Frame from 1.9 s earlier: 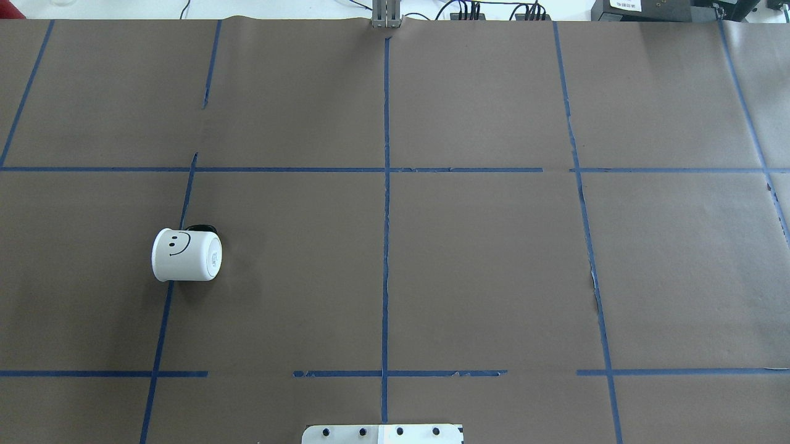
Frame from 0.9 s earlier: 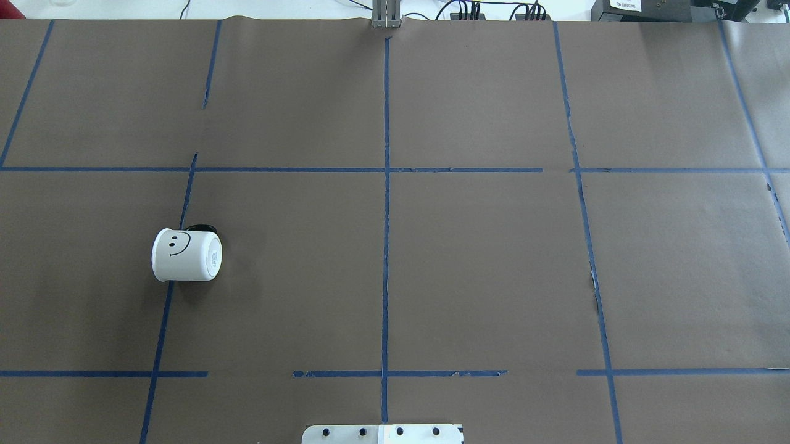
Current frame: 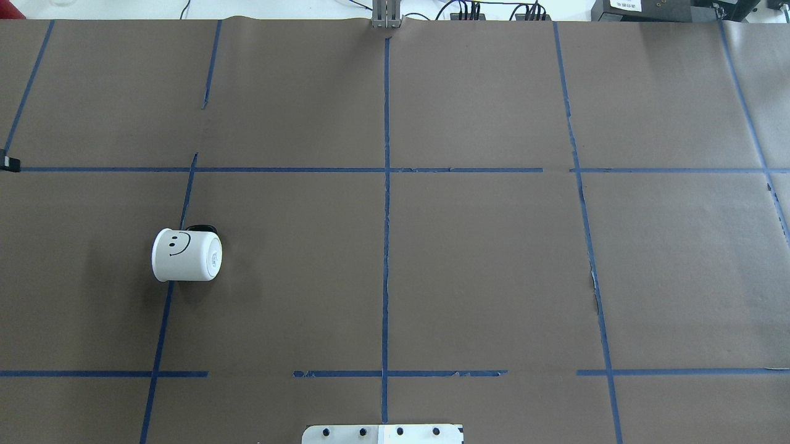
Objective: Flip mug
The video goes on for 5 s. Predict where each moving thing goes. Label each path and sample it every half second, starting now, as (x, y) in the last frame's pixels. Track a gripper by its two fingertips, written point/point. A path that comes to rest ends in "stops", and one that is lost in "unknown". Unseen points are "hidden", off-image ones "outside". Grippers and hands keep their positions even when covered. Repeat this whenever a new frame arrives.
white smiley mug: (188, 254) (188, 254) (188, 254) (188, 254) (188, 254) (192, 256) (214, 258) (258, 256) (296, 261) (331, 267) (366, 274)
robot's left gripper: outside (49, 213)/(86, 205) (111, 240)/(133, 233) (146, 236)/(160, 231) (169, 247)/(183, 244) (185, 254)/(196, 252) (209, 265)/(210, 265) (254, 253)/(255, 252) (310, 249)/(313, 247) (361, 248)/(364, 246) (384, 275)/(388, 274)

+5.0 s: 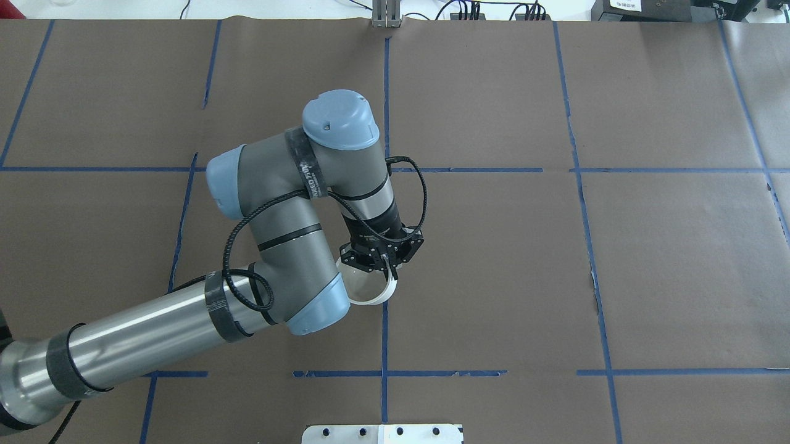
white smiley mug: (367, 274) (375, 271) (381, 269) stops
robot's left gripper: (384, 276)/(388, 275) (397, 273)/(401, 273) (400, 275)/(405, 274) (386, 270)/(418, 264) (345, 234)/(398, 222) (222, 185)/(272, 186) (43, 138)/(92, 155) outside outside stops

